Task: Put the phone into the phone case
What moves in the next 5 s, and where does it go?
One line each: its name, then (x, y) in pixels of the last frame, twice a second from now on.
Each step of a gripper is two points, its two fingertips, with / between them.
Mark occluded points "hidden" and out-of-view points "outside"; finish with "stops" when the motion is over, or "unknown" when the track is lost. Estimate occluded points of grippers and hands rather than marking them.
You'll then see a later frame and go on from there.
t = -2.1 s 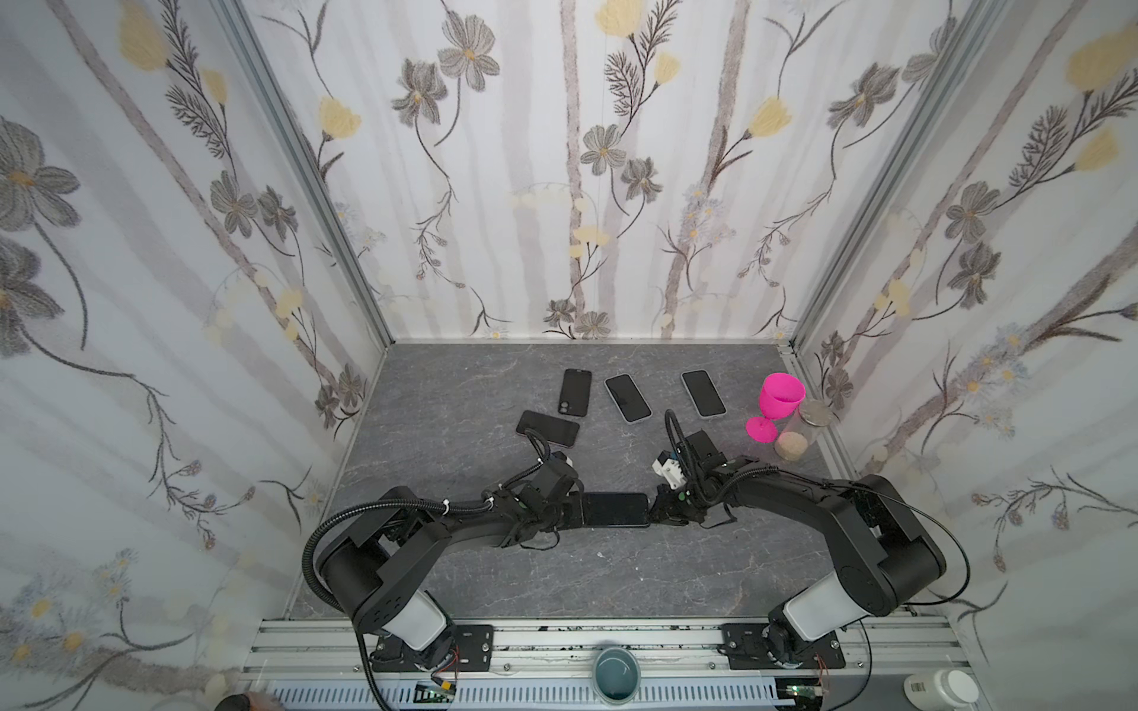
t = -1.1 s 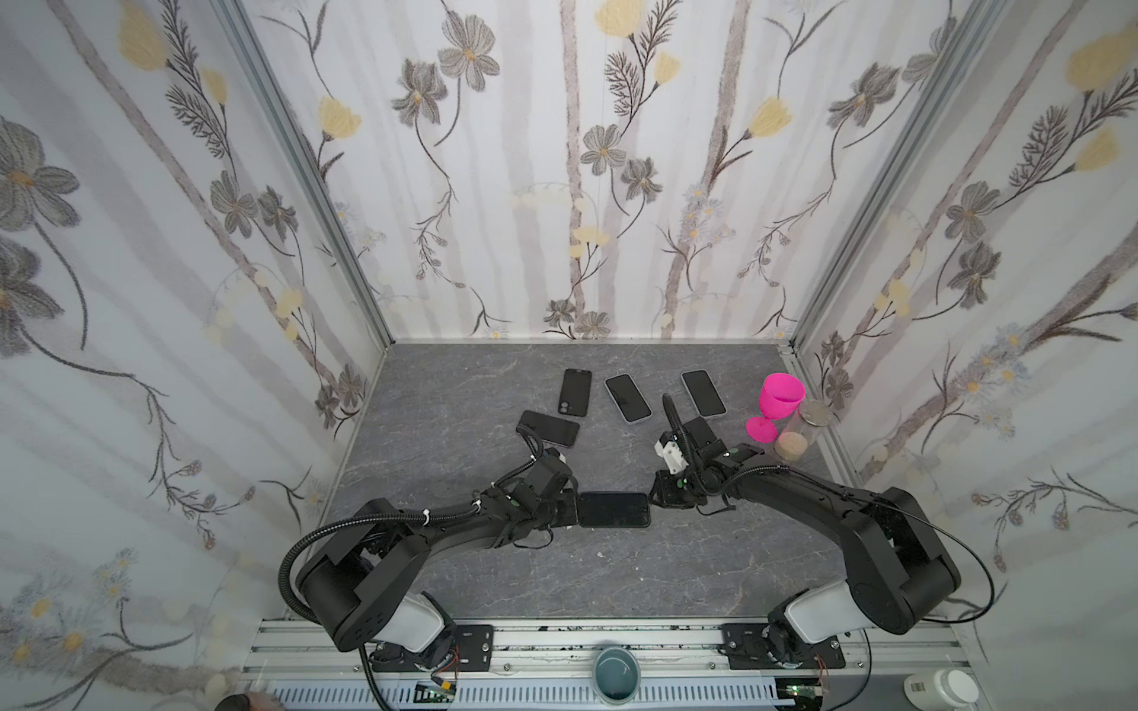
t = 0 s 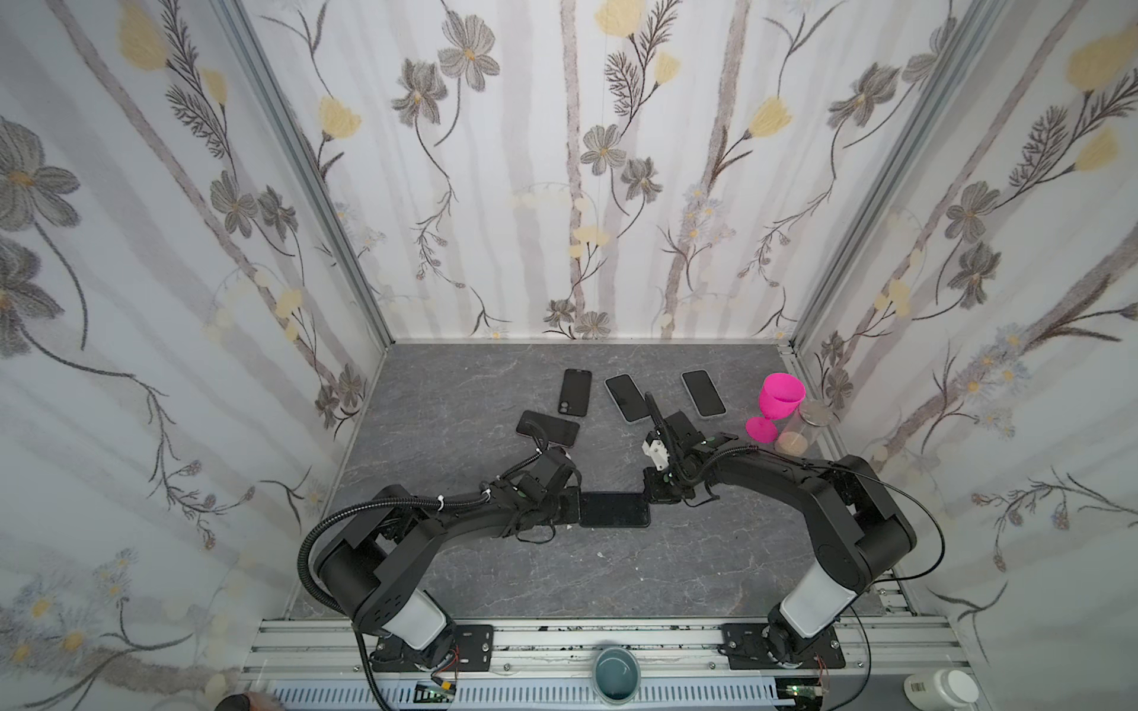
robot's left gripper: (573, 509)/(586, 507) (573, 509)/(586, 507) (573, 509)/(586, 507) (573, 510)/(585, 508) (574, 507)/(586, 505) (576, 507)/(589, 505) (576, 509)/(588, 508) (577, 508)/(589, 507) (559, 452)/(575, 453) (535, 448)/(559, 465) (540, 474)/(567, 505)
robot's right gripper: (643, 499)/(647, 499) (645, 503)/(648, 503) (644, 505)/(648, 504) (644, 504)/(647, 503) (639, 486)/(644, 485) (645, 500)/(648, 499) (645, 504)/(647, 504) (641, 500)/(645, 499) (612, 432)/(622, 424) (609, 487)/(617, 444) (613, 525)/(615, 483)

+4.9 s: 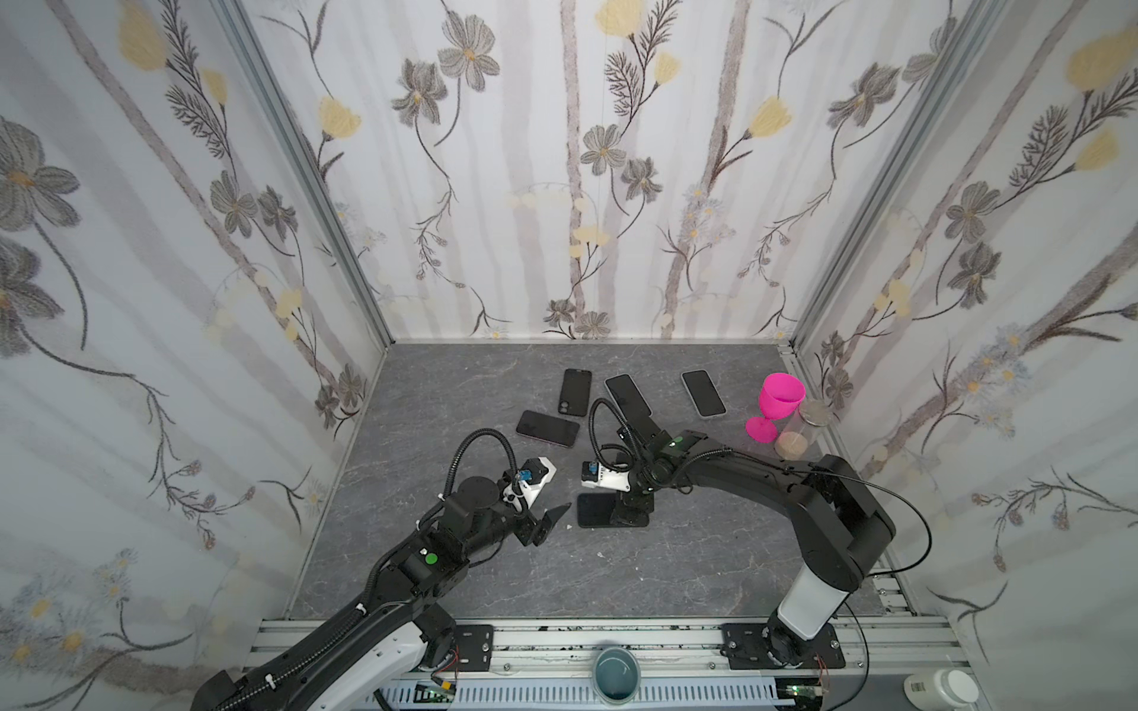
black phone in black case: (613, 508) (613, 510) (613, 512) (629, 494) (667, 460) (683, 444) stops
robot's left gripper: (543, 475)/(569, 504) (534, 468)/(565, 499) (533, 467)/(565, 497) (532, 466)/(564, 496) (531, 465)/(564, 495) (528, 463)/(562, 491) (505, 451)/(544, 471) (496, 442)/(535, 457) (515, 429)/(542, 435) (544, 408)/(565, 411) (555, 395)/(573, 397)
robot's right gripper: (613, 522)/(615, 479) (616, 532)/(617, 491) (618, 527)/(621, 493) (628, 508)/(637, 481) (659, 471)/(682, 458) (673, 453)/(700, 448) (675, 446)/(709, 441) (670, 426)/(706, 419) (660, 423)/(690, 412) stops

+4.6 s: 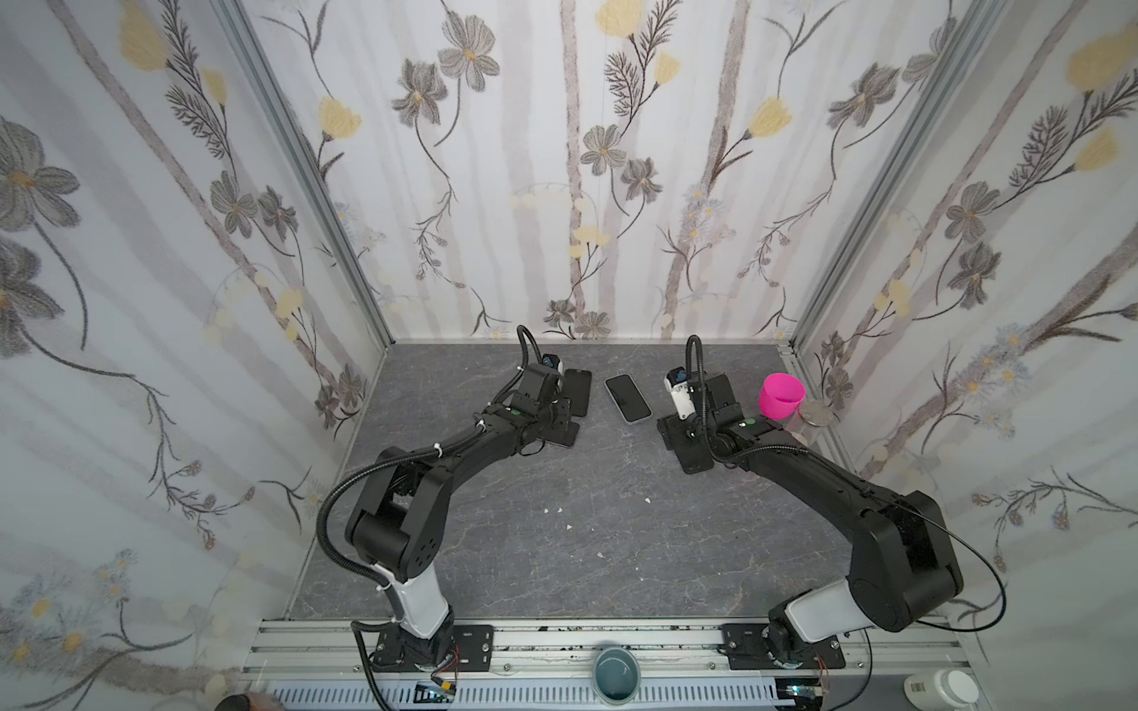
black phone case: (574, 393) (574, 393) (574, 393) (578, 395) (587, 395) (602, 445) (594, 499) (582, 513) stops
robot's left gripper: (549, 404)/(570, 407) (554, 395)/(571, 396) (560, 402)/(566, 403) (562, 402)/(563, 402) (570, 403)/(571, 403) (581, 445)/(582, 445) (571, 501)/(572, 502) (562, 498)/(562, 500) (559, 470)/(564, 490) (513, 401)/(546, 418) (491, 406)/(532, 411)
robot's right gripper: (659, 426)/(687, 415) (656, 425)/(682, 414) (652, 428)/(677, 417) (648, 425)/(673, 413) (649, 421)/(673, 410) (651, 416)/(676, 404) (638, 409)/(662, 396) (632, 412)/(655, 398) (625, 411)/(649, 396) (609, 385)/(641, 367) (583, 379)/(614, 354)

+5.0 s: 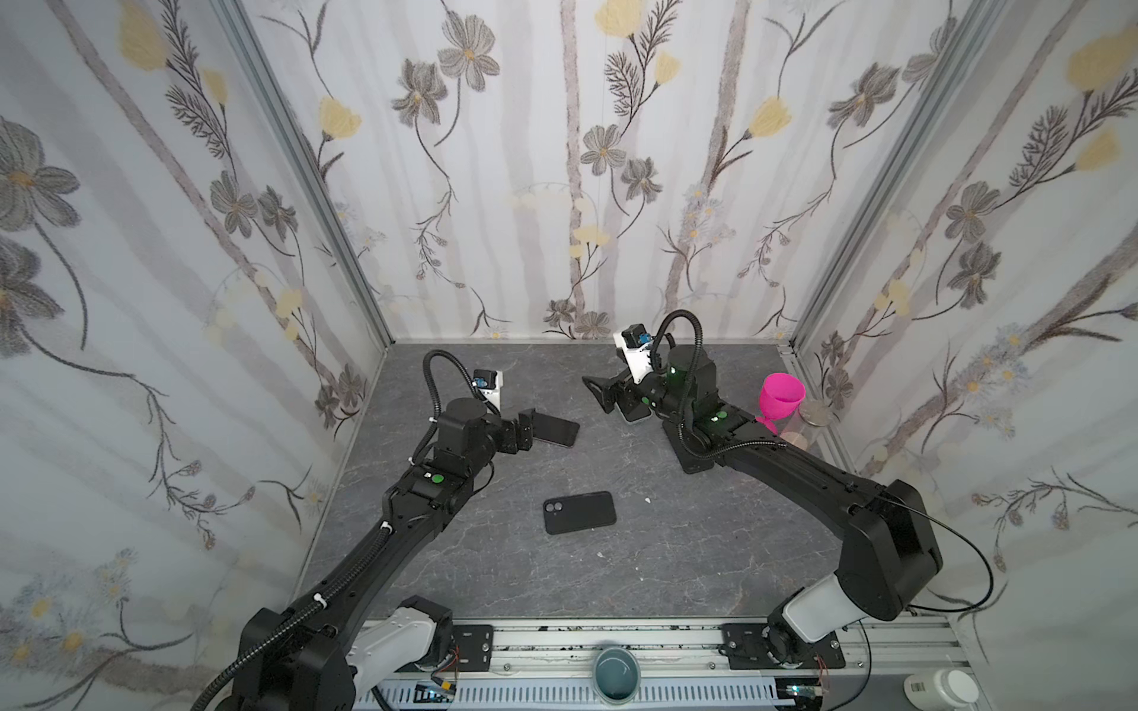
black phone: (548, 427) (548, 427) (548, 427) (548, 427) (548, 428) (546, 432) (561, 439) (575, 445) (583, 446) (583, 443) (577, 437)
robot's left gripper: (491, 406)/(532, 411) (470, 402)/(513, 399) (465, 404)/(508, 399) (464, 404)/(507, 399) (464, 404)/(507, 398) (466, 402)/(508, 397) (465, 403)/(508, 397) (469, 406)/(510, 400) (481, 412)/(519, 405) (490, 414)/(526, 406) (507, 420)/(537, 408)
robot's right gripper: (583, 379)/(614, 354) (562, 415)/(581, 373) (552, 422)/(567, 388) (556, 440)/(571, 408) (553, 448)/(566, 421) (555, 449)/(564, 427) (569, 459)/(579, 438) (586, 465)/(599, 443) (588, 461)/(601, 440) (587, 459)/(601, 437) (585, 452)/(600, 430)

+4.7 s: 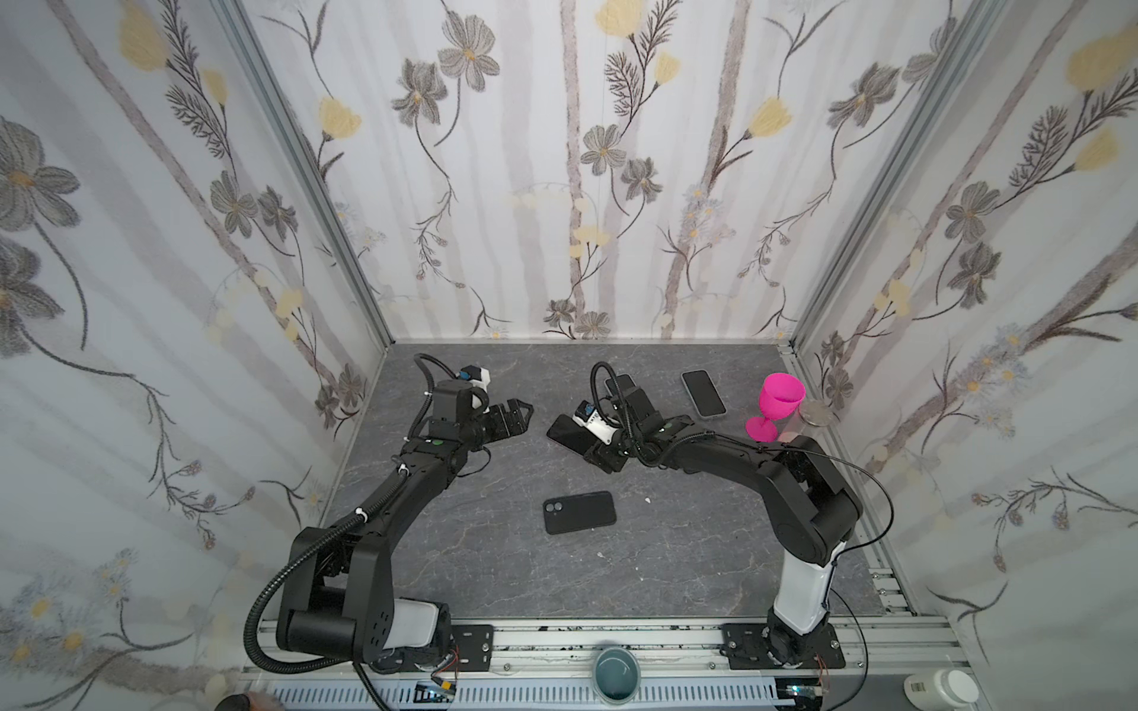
black phone: (580, 439) (574, 435) (569, 431) (563, 425) (553, 391) (532, 350) (531, 363) (553, 412) (575, 474) (580, 503) (580, 504)
robot's left gripper: (499, 418)/(532, 408) (515, 421)/(541, 409) (535, 418)/(543, 412) (542, 414)/(543, 413) (520, 379)/(521, 379) (496, 355)/(497, 355) (494, 368)/(495, 369) (468, 395)/(491, 388) (494, 469)/(517, 456) (529, 509)/(546, 498) (540, 512)/(556, 502)
robot's right gripper: (586, 456)/(601, 434) (582, 450)/(597, 427) (572, 444)/(586, 419) (573, 429)/(577, 422) (567, 385)/(593, 366) (561, 350)/(569, 344) (554, 363)/(554, 363) (575, 399)/(576, 399) (596, 485)/(597, 485) (593, 498)/(595, 499) (589, 500)/(591, 501)

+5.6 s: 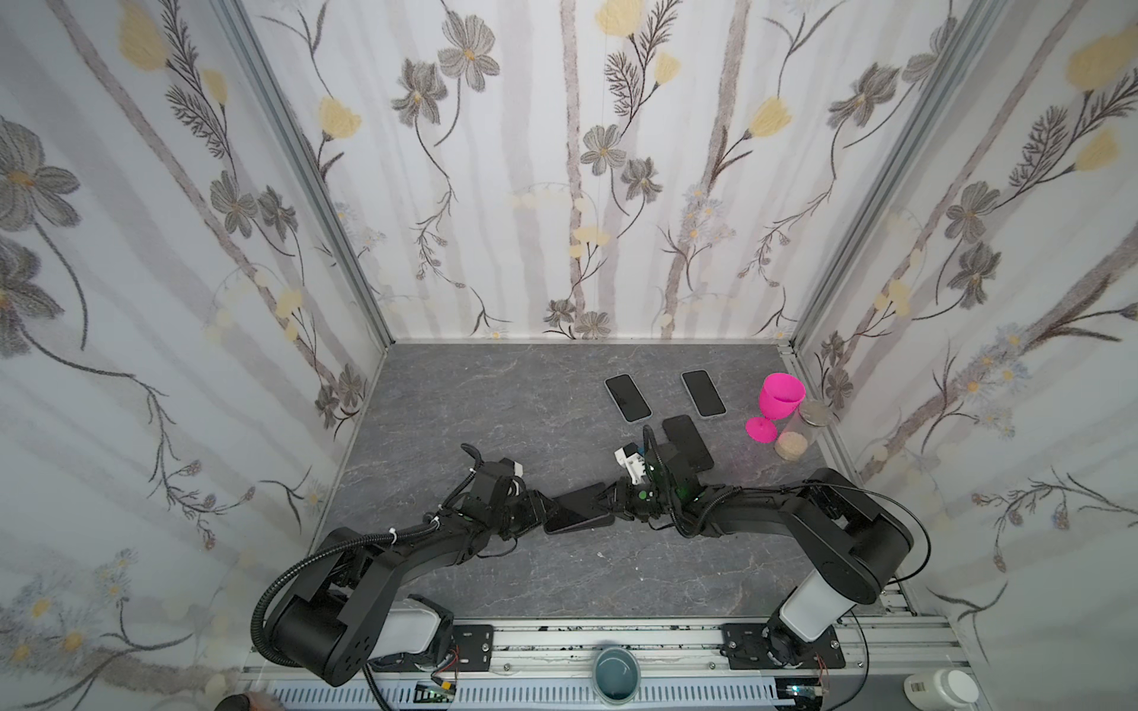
robot's right gripper: (592, 504)/(594, 506) (596, 511)/(605, 515) (602, 508)/(619, 512) (609, 518)/(619, 519) (610, 522)/(614, 523) (610, 510)/(619, 510) (612, 514)/(614, 514) (614, 518)/(615, 518) (614, 518)/(615, 518) (614, 518)/(615, 518) (607, 498)/(616, 496)

